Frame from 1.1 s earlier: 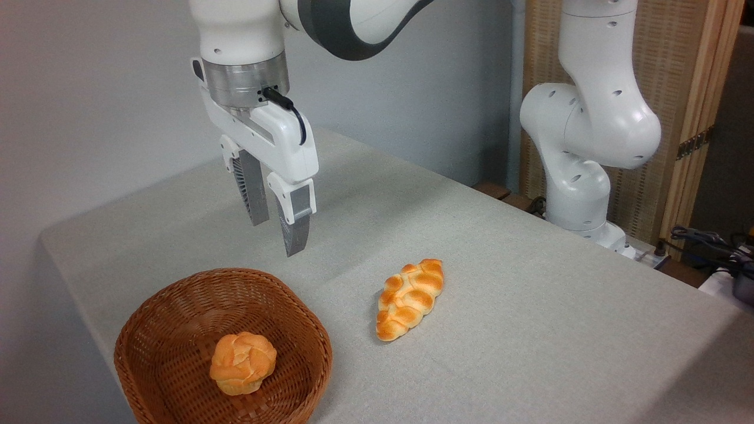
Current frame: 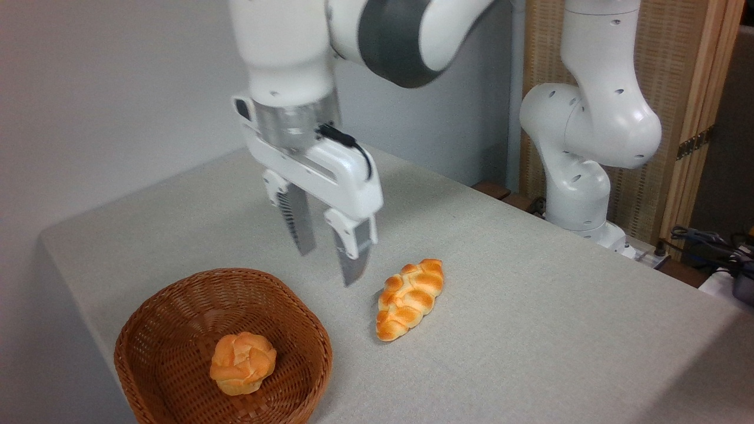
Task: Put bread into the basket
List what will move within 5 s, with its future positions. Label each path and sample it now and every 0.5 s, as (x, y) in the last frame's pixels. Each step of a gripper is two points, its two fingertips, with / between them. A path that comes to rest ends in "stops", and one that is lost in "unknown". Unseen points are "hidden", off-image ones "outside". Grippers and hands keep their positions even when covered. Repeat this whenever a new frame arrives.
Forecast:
long braided bread loaf: (409, 299) (409, 299) (408, 298) (404, 295) (401, 291) (390, 283) (348, 274) (267, 268) (237, 287) (220, 313) (203, 339)
robot gripper: (307, 253)/(353, 284) (372, 272)/(421, 297) (386, 293)/(431, 314) (384, 296)/(421, 313) (382, 298)/(411, 313) (373, 291)/(396, 306) (332, 280)/(352, 297) (252, 269)/(266, 291) (232, 261)/(250, 287) (226, 253)/(252, 283) (221, 244)/(254, 280)

